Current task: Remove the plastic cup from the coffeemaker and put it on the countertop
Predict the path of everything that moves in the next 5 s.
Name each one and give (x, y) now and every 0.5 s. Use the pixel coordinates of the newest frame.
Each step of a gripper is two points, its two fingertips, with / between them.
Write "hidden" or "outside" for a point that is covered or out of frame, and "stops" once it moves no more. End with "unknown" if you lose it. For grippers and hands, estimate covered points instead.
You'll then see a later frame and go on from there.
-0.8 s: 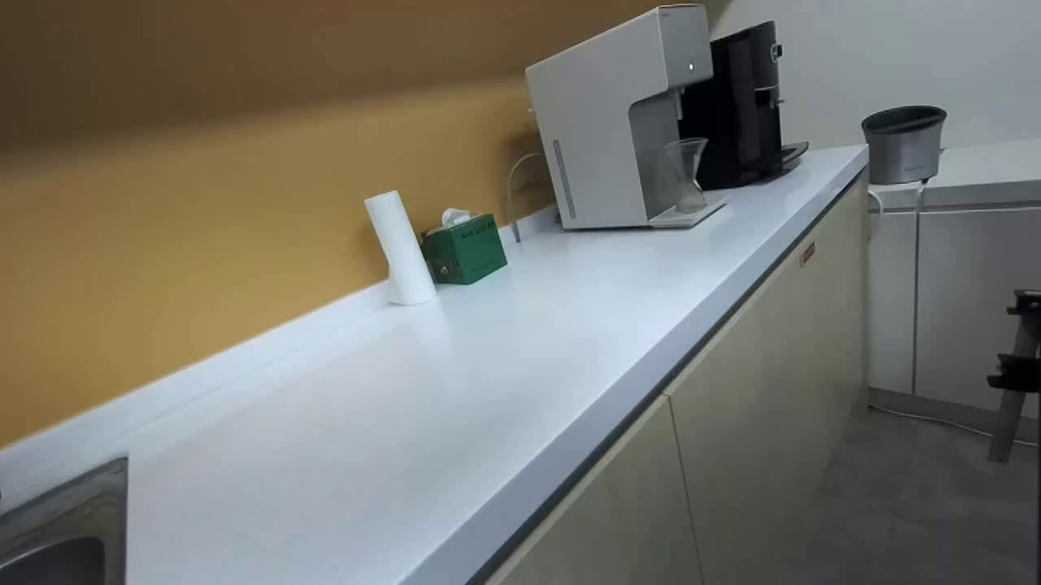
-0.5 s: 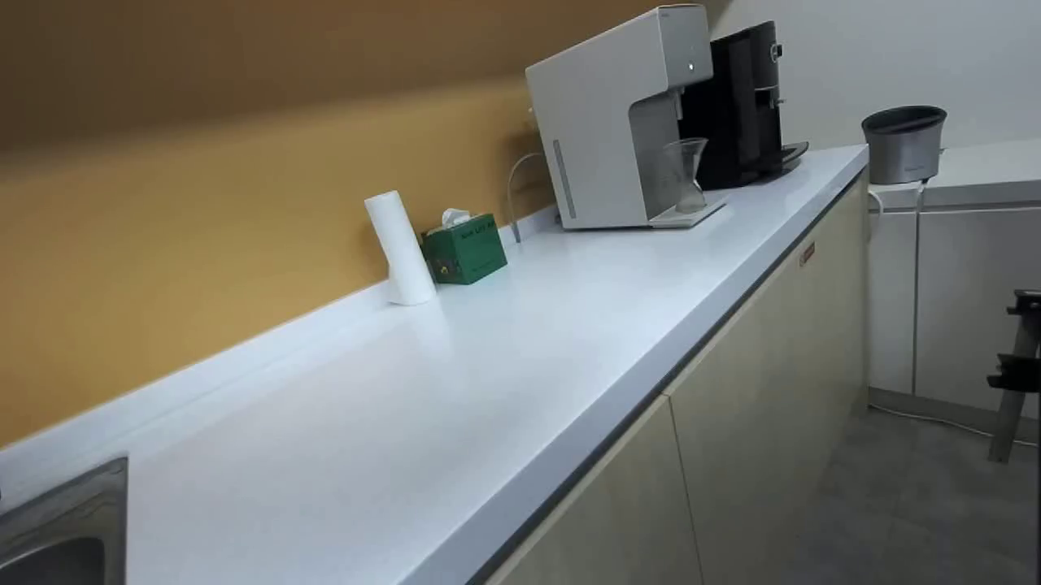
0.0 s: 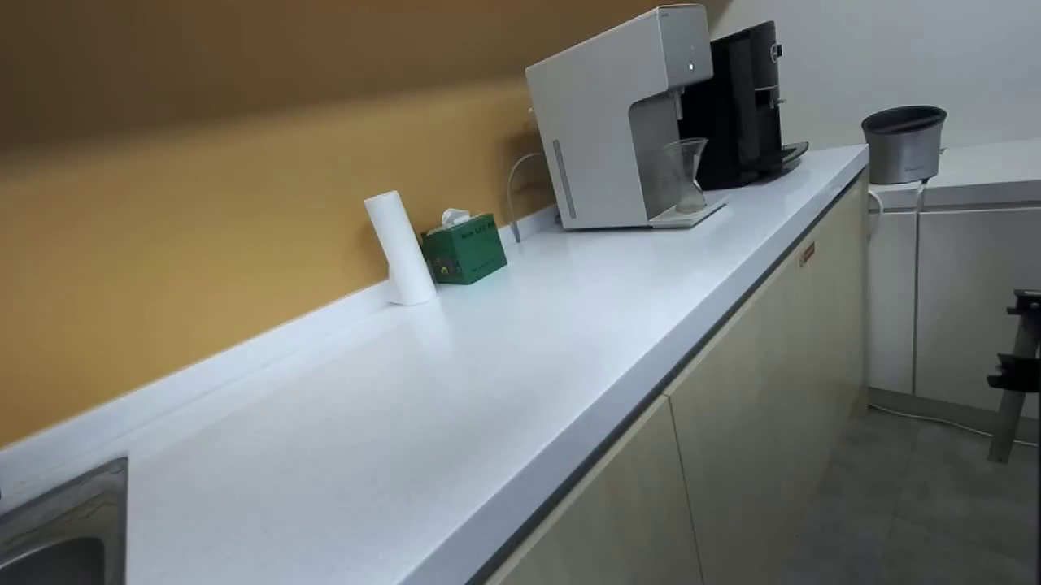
gripper: outside outside outside outside/(687, 5) (725, 21)/(672, 30) (725, 74)/(675, 86) (735, 83)/(685, 93) (742, 84)/(691, 95) (753, 88)/(704, 99) (748, 103)/(701, 114) (741, 113)/(695, 124)

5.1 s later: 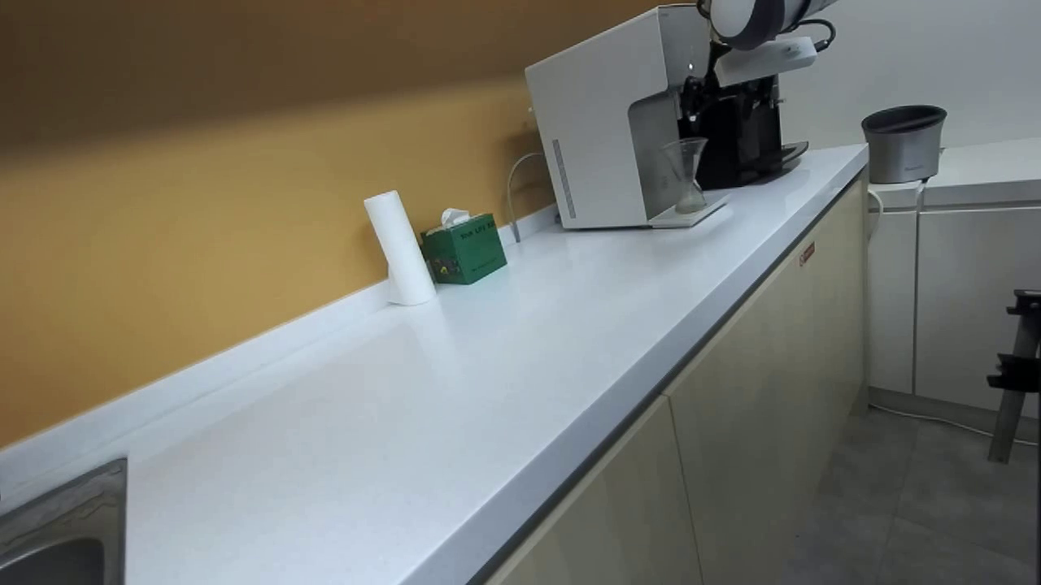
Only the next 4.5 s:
clear plastic cup: (686, 175) (686, 175) (684, 175) (682, 175) (708, 161) (723, 160) (729, 172) (733, 191) (725, 199) (725, 200)
gripper: (740, 117)/(694, 128) (733, 131)/(688, 142) (719, 144)/(683, 150) (699, 146)/(686, 148) (709, 129)/(706, 130) (728, 125)/(725, 125) (737, 136)/(734, 136) (741, 155)/(739, 155) (735, 163)/(733, 163) (741, 169)/(718, 163)

